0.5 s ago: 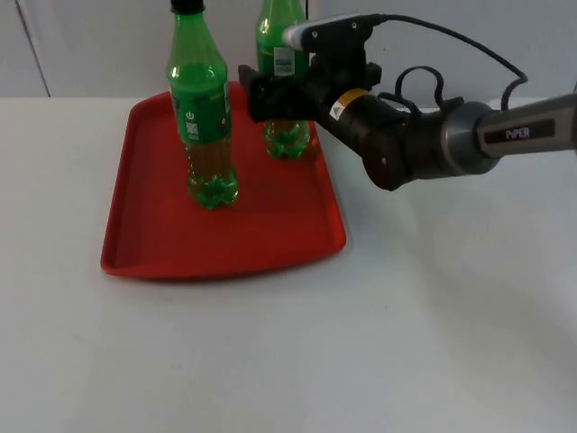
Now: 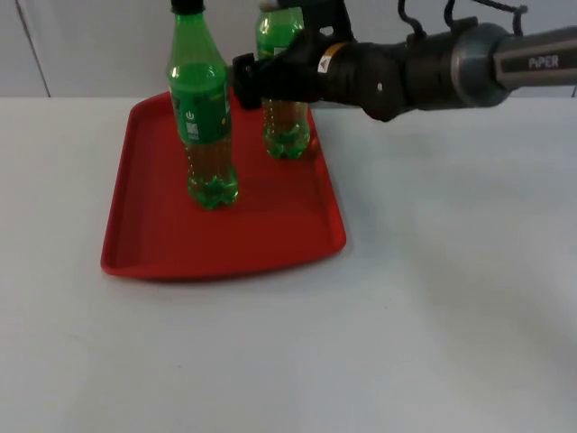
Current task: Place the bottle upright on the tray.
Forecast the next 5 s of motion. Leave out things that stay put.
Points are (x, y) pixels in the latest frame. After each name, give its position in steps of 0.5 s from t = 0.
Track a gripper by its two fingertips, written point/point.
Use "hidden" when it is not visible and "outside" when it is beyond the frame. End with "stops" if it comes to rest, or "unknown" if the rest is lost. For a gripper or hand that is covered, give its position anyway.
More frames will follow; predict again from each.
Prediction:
black robot gripper: (243, 103)/(237, 67) (264, 96)/(258, 68) (286, 89)/(278, 70) (328, 80)/(320, 63) (389, 72)/(379, 52) (473, 78)/(463, 53) outside outside outside outside outside

